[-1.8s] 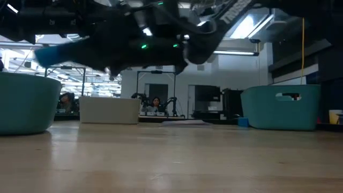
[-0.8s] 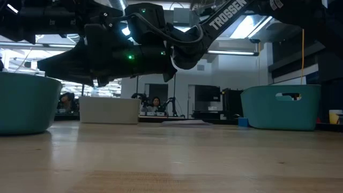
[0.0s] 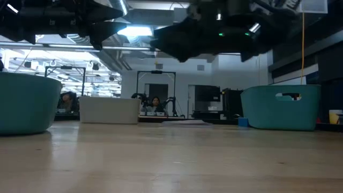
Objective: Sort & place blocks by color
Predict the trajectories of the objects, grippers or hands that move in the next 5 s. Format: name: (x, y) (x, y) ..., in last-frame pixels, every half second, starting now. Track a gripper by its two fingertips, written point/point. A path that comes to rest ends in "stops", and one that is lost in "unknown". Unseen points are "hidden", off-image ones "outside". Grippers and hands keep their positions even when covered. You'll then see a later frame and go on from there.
robot's left gripper: (127, 24)/(124, 14) (126, 22)/(122, 12) (129, 27)/(126, 14) outside outside outside outside outside outside outside outside
robot's right gripper: (150, 35)/(148, 44) (164, 18)/(163, 30) (164, 21)/(163, 33) (163, 28)/(163, 40) (163, 30)/(163, 41) (163, 34)/(164, 44) (163, 38)/(164, 48) stops

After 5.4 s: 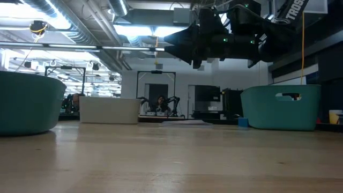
robot's left gripper: outside outside (70, 20)/(69, 12) (20, 88)/(20, 84) (23, 94)/(22, 89) (77, 35)/(74, 23) (135, 27)/(135, 22) (139, 22)/(137, 17) stops
robot's right gripper: (163, 38)/(164, 48) (162, 40)/(164, 50) (163, 48)/(165, 56) (163, 51)/(165, 59) (163, 51)/(165, 59) (159, 40)/(161, 49) (155, 31)/(157, 40) (158, 32)/(160, 41) (181, 65)/(181, 65) (210, 96)/(210, 96) (235, 113)/(235, 113)

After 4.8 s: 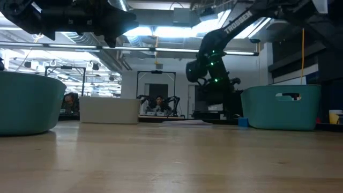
robot's right gripper: (230, 110)/(230, 110) (241, 116)/(241, 116) (234, 119)/(234, 119) (234, 114)/(234, 114) (239, 116)/(239, 116) (236, 118)/(236, 118) (233, 124)/(233, 124) (234, 113)/(234, 113) (235, 116)/(235, 116) (224, 112)/(224, 112) (222, 98)/(222, 98)

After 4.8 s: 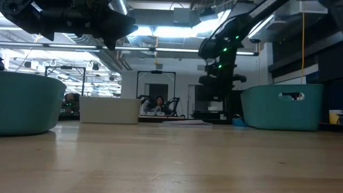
blue triangular block: (240, 122) (237, 122) (235, 122) (233, 122) (230, 122) (227, 122) stops
teal basket with handle slots: (282, 107) (279, 106) (276, 106) (274, 105) (277, 105) (279, 104) stops
robot's right gripper: (219, 101)/(219, 101) (218, 86)/(218, 86) (252, 82)/(252, 82) (254, 104)/(254, 104) (262, 95)/(262, 95) (267, 90)/(267, 90) (256, 78)/(256, 78) (214, 48)/(214, 48) (217, 94)/(217, 94) (215, 107)/(220, 107) (213, 116)/(229, 115)

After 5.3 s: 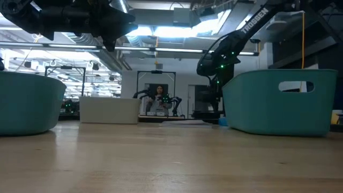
blue triangular block: (225, 122) (223, 122) (222, 122) (219, 108) (213, 72) (202, 49) (182, 47) (161, 45) (98, 48) (25, 53) (35, 65)
robot's left gripper: (138, 26)/(136, 20) (138, 26)/(136, 19) (138, 25)/(135, 18) (137, 23)/(135, 16) (137, 21)/(136, 14) (138, 21)/(137, 14) (138, 20)/(137, 14) (138, 21)/(137, 14) (138, 18)/(136, 11) (137, 25)/(135, 18) (136, 22)/(134, 16)
robot's right gripper: (215, 115)/(230, 114) (213, 127)/(227, 125) (215, 127)/(225, 126) (218, 118)/(224, 116) (204, 71)/(210, 71) (200, 20)/(200, 27) (197, 8)/(197, 16) (170, 29)/(171, 37) (71, 12)/(75, 23) (10, 26)/(19, 37) (27, 49)/(38, 55)

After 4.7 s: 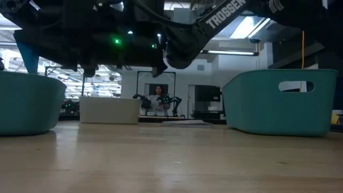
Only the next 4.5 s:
blue triangular block: (29, 57) (39, 71) hidden hidden hidden hidden hidden hidden hidden hidden
robot's left gripper: (137, 26)/(135, 19) (136, 21)/(134, 14) (136, 21)/(134, 14) (127, 8)/(124, 1) (126, 8)/(123, 1) (124, 3)/outside (124, 5)/(124, 5) (107, 13)/(107, 13) (92, 16)/(92, 16) (93, 27)/(93, 27)
robot's right gripper: (15, 29)/(24, 39) (26, 51)/(37, 56) (19, 47)/(37, 58) (73, 38)/(78, 46) (182, 22)/(180, 31) outside outside outside (243, 3)/(243, 3) (272, 18)/(272, 18)

